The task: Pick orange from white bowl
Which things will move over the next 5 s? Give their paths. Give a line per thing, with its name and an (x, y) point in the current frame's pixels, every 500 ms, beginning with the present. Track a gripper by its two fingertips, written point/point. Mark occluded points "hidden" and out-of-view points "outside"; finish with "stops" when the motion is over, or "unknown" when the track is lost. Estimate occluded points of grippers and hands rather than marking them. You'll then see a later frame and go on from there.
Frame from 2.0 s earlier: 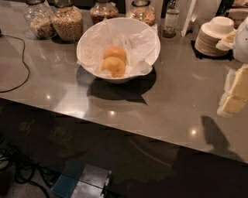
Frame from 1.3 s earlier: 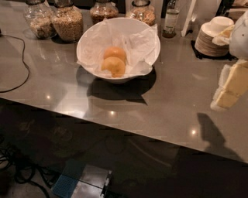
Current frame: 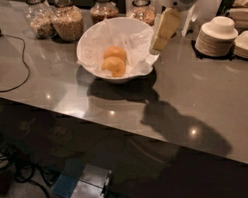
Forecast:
robot gripper: (154, 53)/(153, 51) (139, 49)/(139, 48) (134, 49)/(134, 48) (117, 42)/(118, 42) (106, 35)/(108, 35) (101, 30)/(103, 30) (99, 29)/(102, 30) (91, 36)/(103, 33) (83, 41)/(121, 32) (80, 46)/(134, 37) (85, 49)/(139, 47)

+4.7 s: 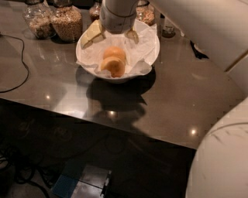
yellowish orange: (114, 68) (114, 68) (114, 68) (114, 68) (114, 68) (114, 68) (114, 68) (116, 69) (119, 69) (119, 69) (117, 69)
robot gripper: (83, 48)/(137, 42) (86, 50)/(139, 49) (86, 54)/(130, 51) (87, 55)/(121, 52) (92, 55)/(123, 52) (98, 53)/(131, 52) (101, 58)/(135, 57) (103, 66)/(136, 65) (106, 72)/(136, 70) (107, 75)/(134, 72) (106, 75)/(133, 72)

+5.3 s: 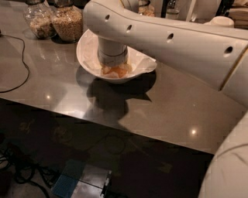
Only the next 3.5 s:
yellowish orange: (115, 68) (119, 54) (130, 41) (130, 44) (130, 46) (132, 47) (139, 43) (149, 45)
robot gripper: (103, 73)/(130, 71) (105, 60)/(134, 58) (115, 45)/(143, 46) (116, 48)/(142, 49) (117, 50)/(142, 51) (120, 52)/(141, 52) (128, 50)/(141, 51) (138, 55)/(148, 54)

